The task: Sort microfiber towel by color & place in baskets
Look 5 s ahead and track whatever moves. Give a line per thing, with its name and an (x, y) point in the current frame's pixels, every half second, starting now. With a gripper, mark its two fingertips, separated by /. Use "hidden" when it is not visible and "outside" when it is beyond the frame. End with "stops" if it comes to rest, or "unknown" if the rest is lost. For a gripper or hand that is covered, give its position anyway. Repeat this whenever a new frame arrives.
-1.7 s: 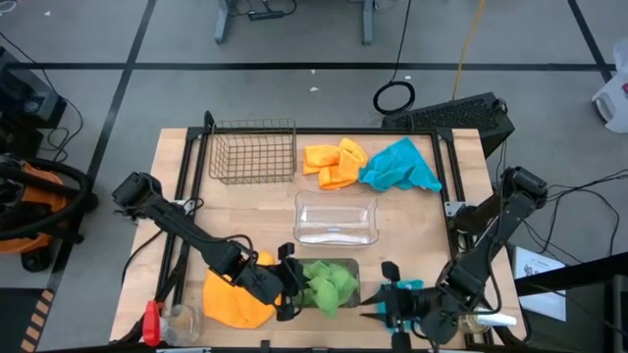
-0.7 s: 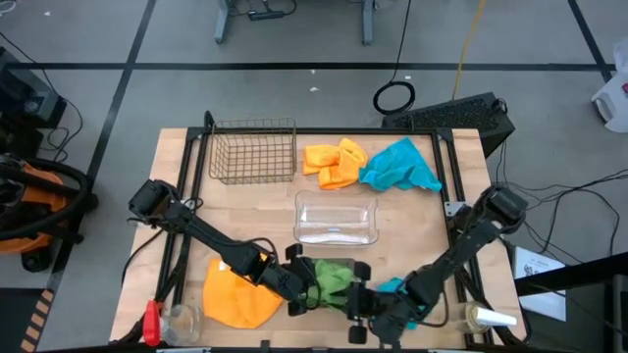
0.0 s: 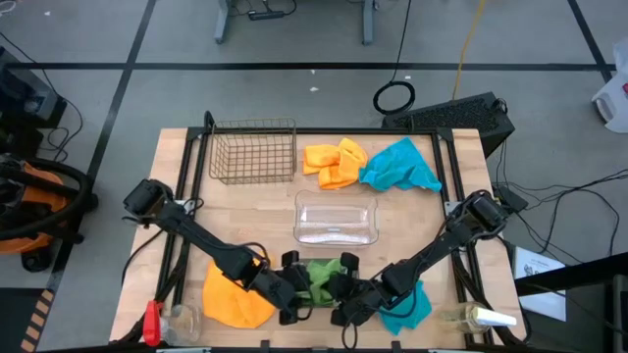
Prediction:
robot's left gripper: (313, 284)/(312, 301) (317, 278)/(317, 295) (319, 281)/(319, 297) (313, 290)/(311, 307) (306, 286)/(304, 304) (298, 289)/(297, 307) (277, 254)/(279, 271) (275, 249)/(278, 266) stops
robot's right gripper: (322, 286)/(322, 286) (328, 291)/(328, 291) (325, 291)/(325, 291) (321, 285)/(321, 285) (321, 286)/(321, 286) (321, 289)/(321, 289) (311, 275)/(311, 275) (303, 286)/(303, 286) (305, 287)/(305, 287) (303, 285)/(303, 285) (310, 292)/(310, 292)

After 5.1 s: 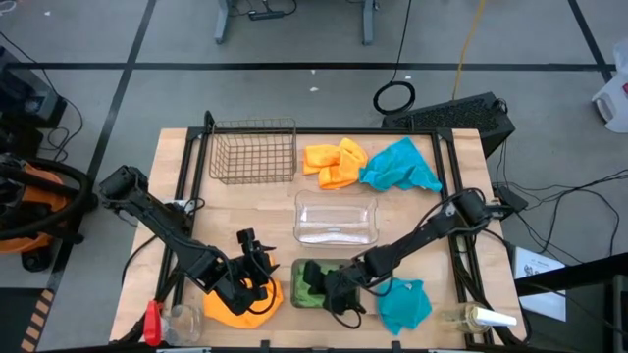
orange towel: (241, 292) (241, 292) (241, 292) (241, 292) (241, 292) (241, 292) (242, 292) (246, 289) (250, 283) (250, 268) (259, 226)
robot's left gripper: (275, 249)/(279, 265) (276, 251)/(279, 267) (272, 264)/(274, 280) (256, 286)/(256, 302) (247, 297)/(249, 317) (239, 287)/(243, 310) (235, 291)/(242, 312) (246, 293)/(252, 311) (253, 296)/(253, 297) (246, 276)/(246, 277) (251, 235)/(251, 236)
robot's right gripper: (309, 292)/(309, 292) (307, 288)/(307, 288) (307, 274)/(307, 274) (327, 285)/(327, 285) (326, 287)/(326, 287) (326, 283)/(326, 283) stops

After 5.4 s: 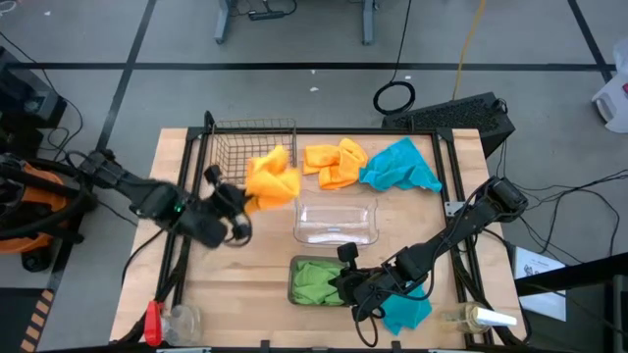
orange towel: (267, 181) (267, 155) (266, 136) (260, 145) (259, 152) (260, 158) (260, 161) stops
robot's left gripper: (257, 190)/(257, 191) (264, 143)/(265, 143) (266, 138)/(266, 139) (259, 143)/(260, 144) (259, 145)/(259, 147) (263, 150)/(264, 153) (267, 148)/(270, 163) (263, 143)/(271, 157) (283, 152)/(290, 167) (292, 164)/(298, 180) (297, 169)/(303, 185)
robot's right gripper: (329, 282)/(329, 282) (329, 275)/(329, 275) (334, 248)/(334, 248) (348, 224)/(348, 224) (358, 204)/(358, 204) (358, 193)/(358, 193) (357, 194)/(357, 194) (351, 184)/(351, 184) (344, 149)/(344, 149) (337, 159)/(343, 150) (339, 162)/(346, 153)

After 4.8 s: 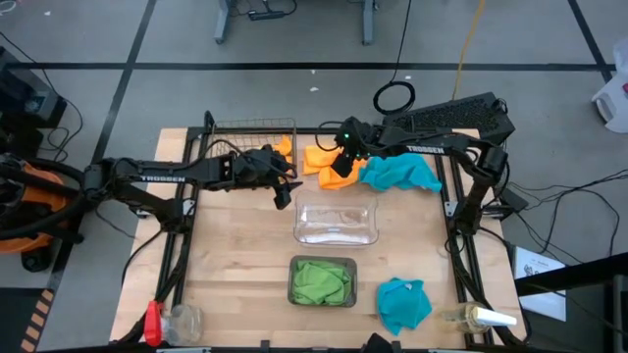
orange towel: (336, 163) (335, 163) (333, 167) (328, 174) (330, 170) (326, 189) (324, 198) (325, 198) (311, 182) (287, 155) (267, 141)
robot's left gripper: (296, 167)/(301, 183) (297, 171)/(303, 187) (298, 169)/(304, 186) (312, 152)/(317, 172) (309, 160)/(315, 181) (304, 174)/(305, 196) (309, 167)/(308, 192) (322, 175)/(318, 199) (321, 183)/(320, 185) (288, 155)/(288, 155) (260, 120)/(260, 121)
robot's right gripper: (338, 158)/(347, 147) (343, 162)/(344, 161) (340, 148)/(340, 148) (332, 152)/(332, 152) (328, 163)/(328, 163) (327, 172)/(327, 172) (325, 175)/(325, 175) (325, 177)/(325, 177) (326, 176)/(326, 175) (348, 178)/(352, 162) (346, 194)/(351, 179)

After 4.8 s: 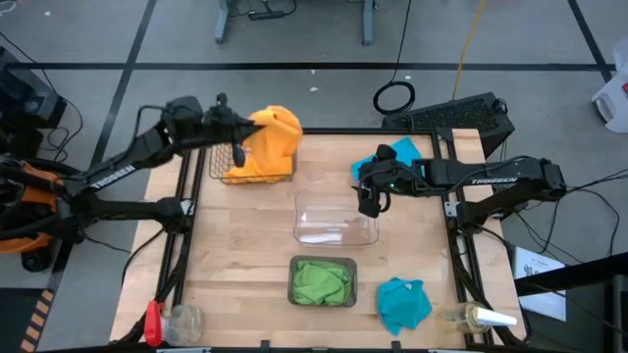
orange towel: (273, 138) (259, 144) (261, 153) stops
robot's left gripper: (266, 126)/(266, 126) (259, 125)/(259, 125) (266, 140)/(266, 140) (264, 145)/(265, 148) (254, 129)/(258, 140) (260, 131)/(269, 134) (268, 146)/(269, 146) (268, 150)/(268, 150) (267, 134)/(268, 135) (293, 168)/(293, 169) (301, 201)/(301, 202)
robot's right gripper: (351, 187)/(356, 172) (344, 206)/(348, 191) (343, 216)/(346, 200) (343, 216)/(346, 200) (344, 216)/(346, 200) (343, 216)/(346, 200) (344, 216)/(346, 201) (344, 216)/(346, 201) (344, 211)/(348, 196) (369, 183)/(374, 173) (383, 170)/(390, 160)

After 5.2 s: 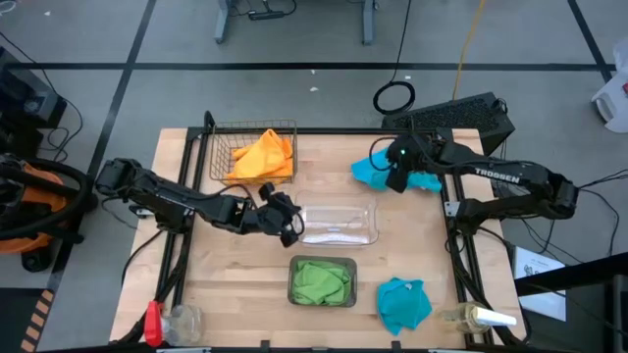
blue towel: (397, 167) (397, 167) (396, 168) (387, 173) (377, 177) (348, 216) (337, 233) (339, 234) (330, 227) (330, 216) (322, 227)
robot's left gripper: (301, 208)/(301, 208) (301, 207)/(301, 207) (300, 207)/(300, 207) (300, 207)/(300, 207) (302, 207)/(303, 207) (304, 208)/(305, 210) (300, 218)/(302, 229) (306, 222)/(308, 234) (314, 218)/(316, 230) (322, 213)/(324, 225) (299, 211)/(301, 222)
robot's right gripper: (389, 168)/(396, 154) (395, 173)/(397, 157) (399, 177)/(398, 161) (400, 175)/(400, 174) (390, 172)/(390, 172) (356, 205)/(356, 205) (350, 219)/(350, 219) (351, 221)/(351, 221) (343, 213)/(343, 213) (337, 202)/(337, 202) (334, 213)/(334, 213)

